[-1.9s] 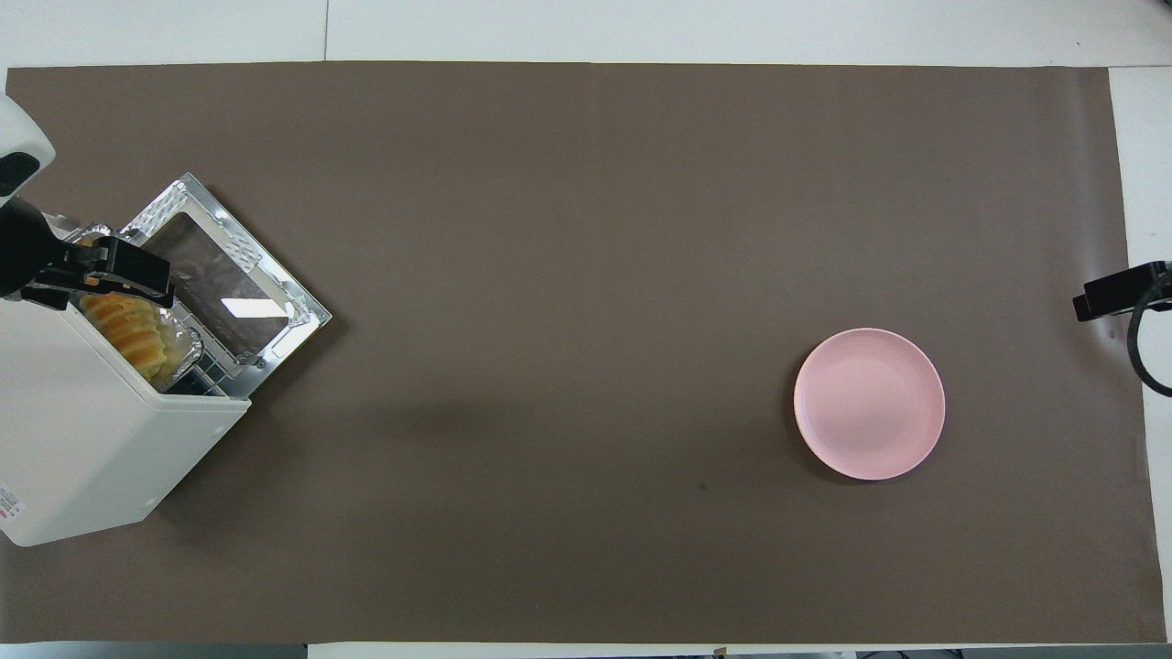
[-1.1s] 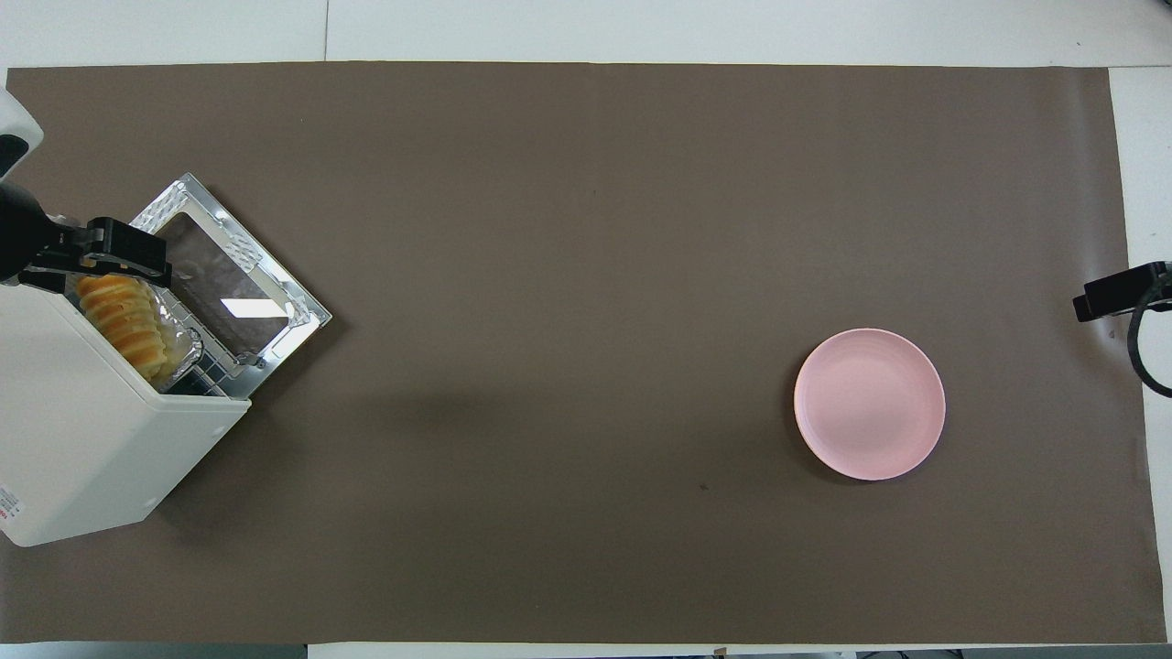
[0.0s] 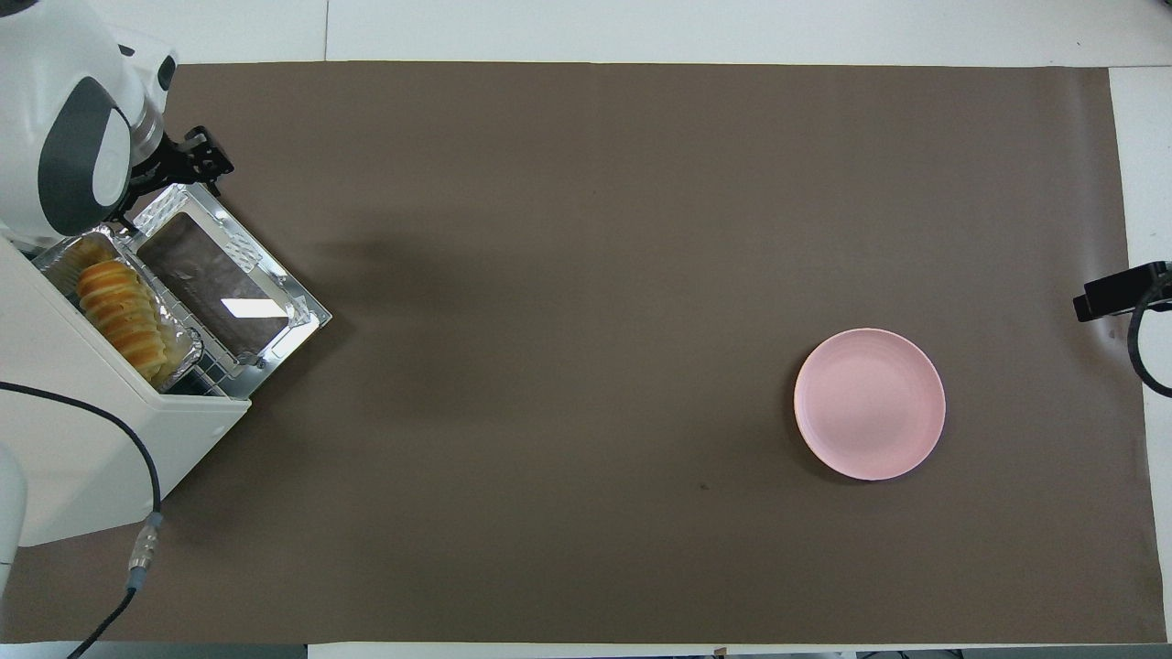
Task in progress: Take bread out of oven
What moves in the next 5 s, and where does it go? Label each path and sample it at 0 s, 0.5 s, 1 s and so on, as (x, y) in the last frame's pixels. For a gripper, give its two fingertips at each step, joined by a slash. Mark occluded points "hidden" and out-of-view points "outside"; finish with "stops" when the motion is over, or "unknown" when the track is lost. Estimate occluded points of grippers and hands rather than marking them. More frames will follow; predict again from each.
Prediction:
foil tray: (119, 311) (119, 311) (119, 311) (128, 307) (155, 294) (319, 276) (524, 293) (578, 307) stops
golden ridged bread: (121, 317) (121, 317) (121, 317) (131, 311) (160, 292) (323, 272) (527, 289) (581, 304) stops
robot's left gripper: (204, 187)/(127, 219) (194, 231)/(120, 268) (199, 255)/(131, 294) (191, 276)/(163, 292) (199, 260)/(198, 261) (348, 231)/(347, 231) (579, 280)/(578, 280) (624, 302)/(614, 302) (556, 211)/(481, 225) (226, 216)/(127, 230) (146, 312)/(44, 325)
robot's right gripper: outside/(1085, 308) outside/(1085, 308) outside/(1085, 308) outside/(1085, 308) outside/(1085, 308) outside/(1085, 308) outside/(1085, 308) outside/(1085, 308) outside/(1086, 308) (1128, 287)/(1029, 298) (870, 275)/(787, 269)

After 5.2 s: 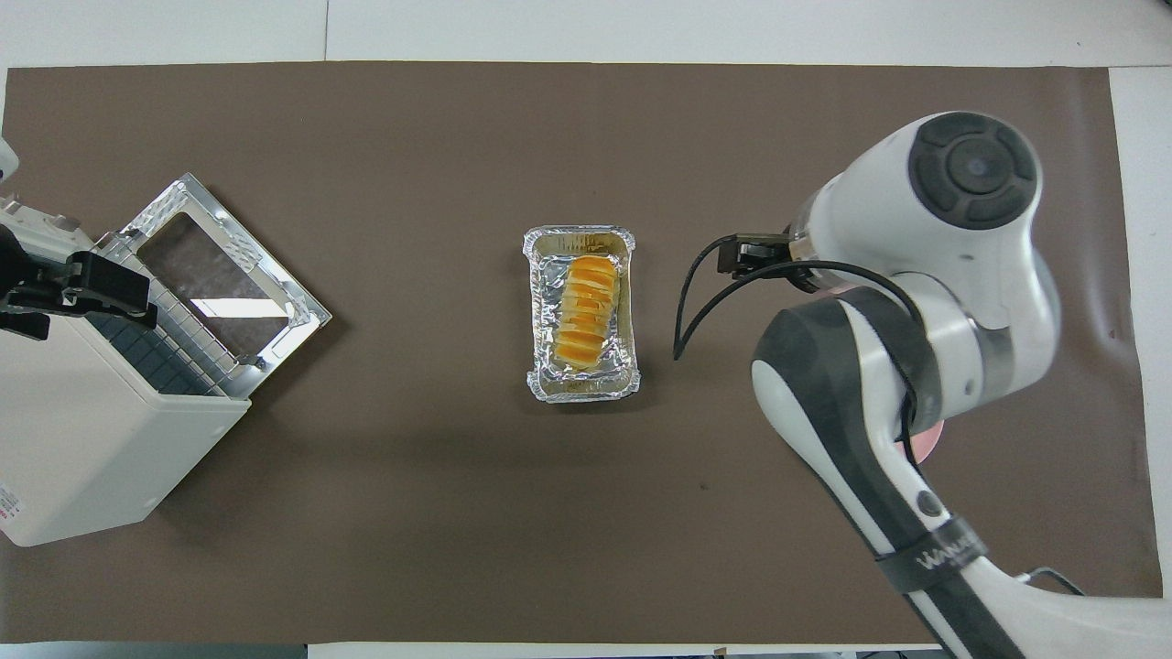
foil tray: (580, 313) (580, 313) (580, 313) (580, 313) (580, 313) (580, 313) (623, 295) (749, 240) (816, 218) (831, 218) (826, 226)
golden ridged bread: (584, 311) (584, 311) (584, 311) (584, 311) (584, 311) (584, 311) (625, 294) (748, 242) (811, 220) (826, 220) (818, 226)
robot's left gripper: (143, 316)/(42, 326) (155, 325)/(54, 334) stops
robot's right gripper: (794, 280)/(718, 272) (717, 289)/(646, 277) (678, 295)/(613, 283) (677, 296)/(613, 291) (662, 286)/(617, 286) (628, 287)/(627, 287) (662, 259)/(661, 259) (802, 197)/(801, 197) (870, 189)/(870, 189) (869, 190)/(868, 190) (881, 199)/(853, 203)

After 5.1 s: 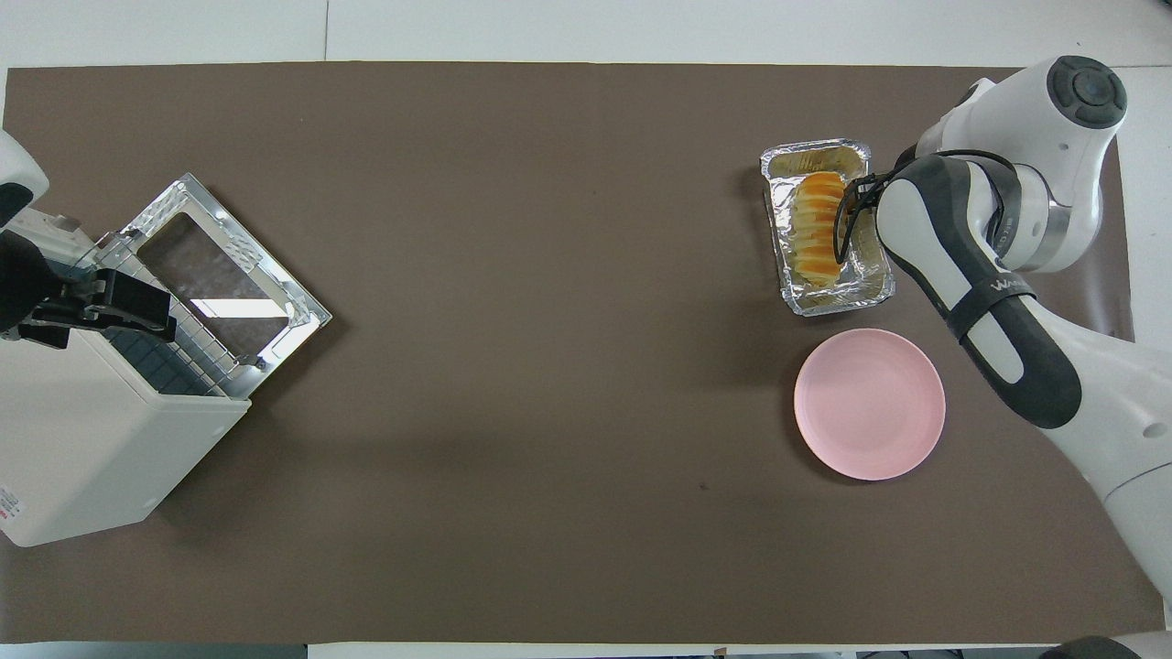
golden ridged bread: (817, 227) (819, 227) (819, 227) (820, 227) (821, 228) (823, 227) (838, 221) (876, 280) (873, 340) (852, 395) (850, 397)
robot's right gripper: (886, 201)/(852, 205) (913, 192)/(848, 204) (872, 202)/(807, 213) (854, 213)/(791, 223) (838, 216)/(799, 222) (827, 216)/(820, 217) (845, 210)/(838, 211) (886, 255)/(878, 256) (884, 355)/(876, 356) (859, 386)/(852, 387) (863, 386)/(841, 389)

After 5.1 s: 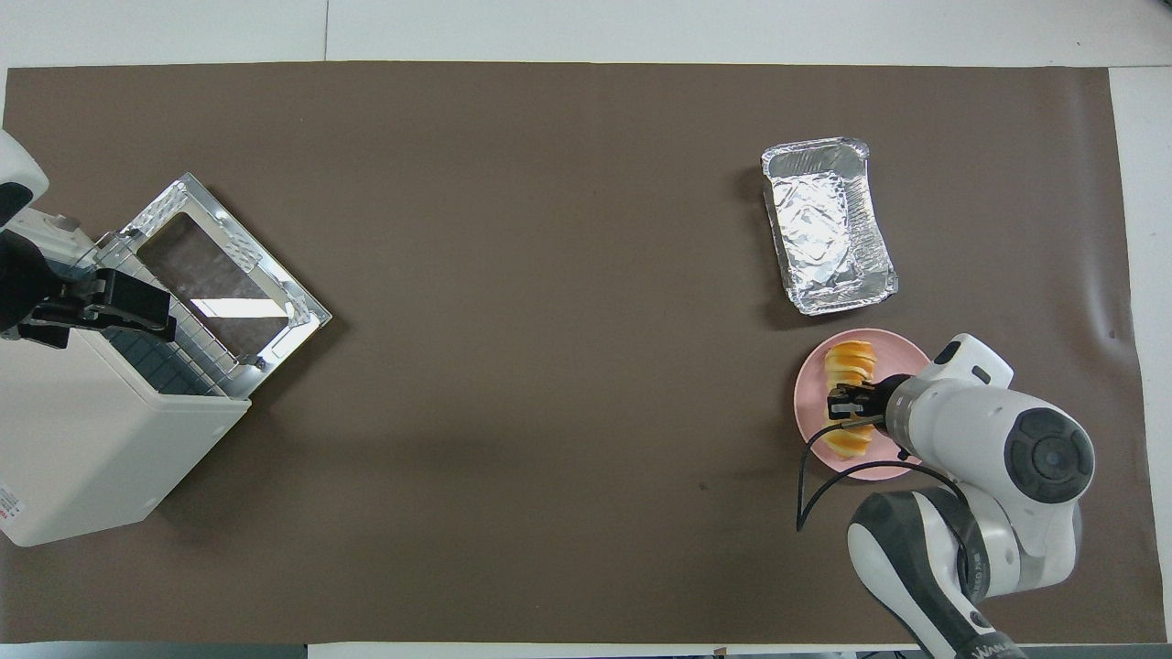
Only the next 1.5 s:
robot's right gripper: (866, 386)/(839, 390) (970, 323)/(890, 331) (1097, 325)/(1007, 343) (1159, 316)/(1061, 334)

